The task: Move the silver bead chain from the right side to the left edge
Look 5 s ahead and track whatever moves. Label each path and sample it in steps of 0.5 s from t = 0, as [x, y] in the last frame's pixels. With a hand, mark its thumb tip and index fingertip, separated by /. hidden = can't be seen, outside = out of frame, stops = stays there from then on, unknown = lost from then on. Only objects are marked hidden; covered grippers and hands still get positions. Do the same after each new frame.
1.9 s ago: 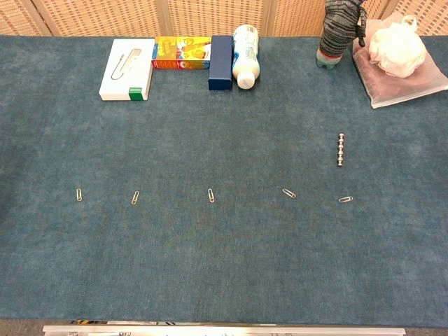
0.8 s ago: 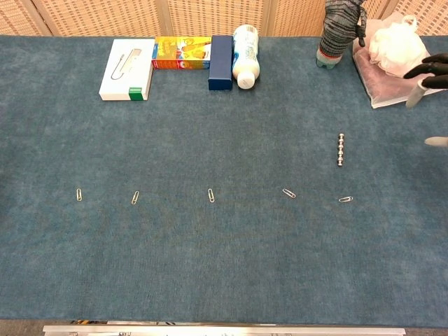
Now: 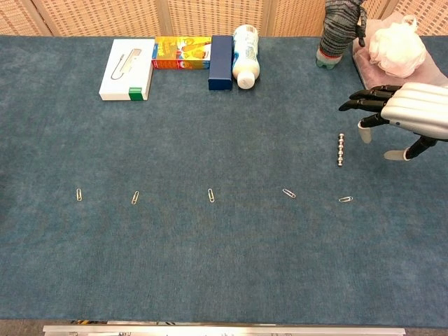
right robot hand: [386, 155]/[367, 141] [377, 151]/[362, 144] [367, 152]/[350, 145] [357, 157]/[340, 149] [351, 161]/[333, 155] [350, 162]/[331, 154] [348, 164]/[330, 156] [347, 165]/[333, 157] [345, 165]/[335, 159] [344, 164]/[337, 158] [345, 158]/[339, 152]

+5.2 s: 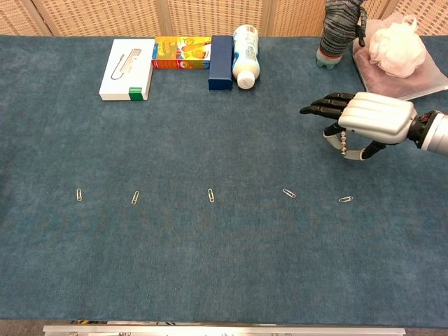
silver bead chain: [344, 139] [348, 145] [351, 173] [359, 197] [354, 200] [335, 191] [306, 189] [298, 197] [271, 161] [228, 127] [188, 115]
metal paper clip: [346, 200] [346, 200] [346, 200] [346, 200] [341, 195] [322, 187] [294, 184] [287, 192] [260, 156] [220, 124] [181, 114]
metal paper clip: [289, 193] [289, 193] [289, 193] [289, 193] [289, 193] [289, 193] [289, 193] [289, 192] [262, 157] [221, 125] [182, 115]
right robot hand: [345, 155]/[340, 148] [350, 158]/[346, 151] [355, 186]/[352, 178] [364, 209]/[361, 201] [360, 212]/[358, 204] [340, 203]/[338, 195] [311, 200]/[309, 192] [303, 207]/[301, 200] [275, 171]/[273, 163] [231, 136]/[229, 128] [189, 124]/[188, 115]

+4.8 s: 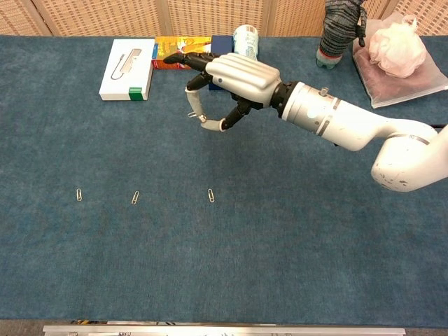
silver bead chain: [200, 116] [169, 114] [165, 156] stops
metal paper clip: [193, 113] [162, 114] [167, 139] [167, 139] [167, 139] [167, 139] [167, 139] [167, 139] [167, 139] [167, 139] [176, 143]
metal paper clip: [195, 115] [164, 116] [169, 140] [169, 140] [169, 140] [169, 140] [169, 140] [169, 140] [169, 140] [169, 140] [177, 144]
left robot hand: outside outside outside outside [39, 155]/[42, 98] [103, 156]/[110, 90] [136, 150]/[146, 84] [156, 155]/[167, 91] [167, 163]/[178, 102] [167, 167]/[180, 107] [158, 167]/[170, 108]
right robot hand: [202, 125]/[201, 116] [170, 123]/[168, 114] [188, 132]/[141, 69] [257, 104]/[217, 31] [365, 87]/[343, 0] [421, 80]/[414, 0] [435, 81]/[432, 0] [435, 84]/[433, 0] [435, 85]/[433, 0] [435, 86]/[433, 0] [428, 90]/[426, 0]

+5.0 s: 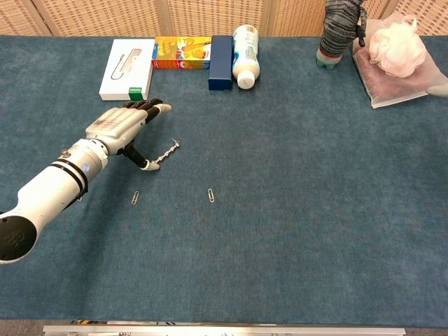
left robot hand: [158, 167]/[170, 108] [157, 163]/[169, 103] [156, 161]/[168, 101] [156, 161]/[166, 102] [151, 156]/[160, 97] [150, 155]/[158, 102] [150, 161]/[155, 134] [152, 156]/[155, 141] [154, 156]/[156, 144] stops

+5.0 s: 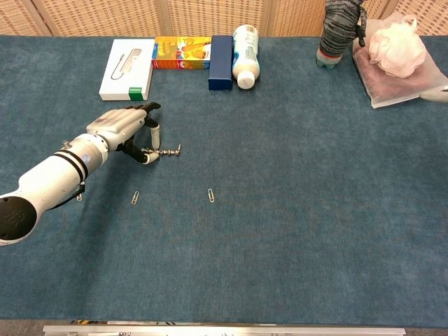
silver bead chain: [161, 152] [160, 152] [161, 150] [160, 150] [159, 154] [143, 162] [114, 182] [82, 187] [67, 195] [59, 198] [38, 176]
metal paper clip: [179, 148] [179, 147] [175, 141] [173, 142] [171, 144] [158, 151] [129, 169] [95, 174] [81, 182] [73, 185] [59, 186]
metal paper clip: [179, 150] [179, 149] [177, 143] [176, 144] [175, 147] [162, 155] [133, 173] [100, 177] [85, 185] [77, 187] [57, 187]
metal paper clip: [79, 195] [79, 195] [79, 195] [79, 195] [79, 195] [79, 195] [79, 195] [79, 195] [79, 195] [74, 192] [55, 189]
left robot hand: [158, 155]/[156, 147] [158, 157]/[156, 148] [158, 156]/[154, 148] [157, 156]/[152, 148] [156, 160]/[151, 152] [141, 169]/[135, 162] [112, 189]/[106, 181] [81, 195]/[73, 187] [66, 202]/[58, 195] [58, 205]/[50, 199] [33, 167]/[34, 153]
right robot hand: [421, 95]/[420, 0] [421, 96]/[421, 0] [421, 96]/[421, 0] [420, 96]/[420, 0] [419, 96]/[419, 0] [419, 98]/[419, 0] [417, 102]/[418, 0] [412, 104]/[414, 1] [410, 106]/[408, 4] [407, 106]/[405, 6] [405, 106]/[403, 4]

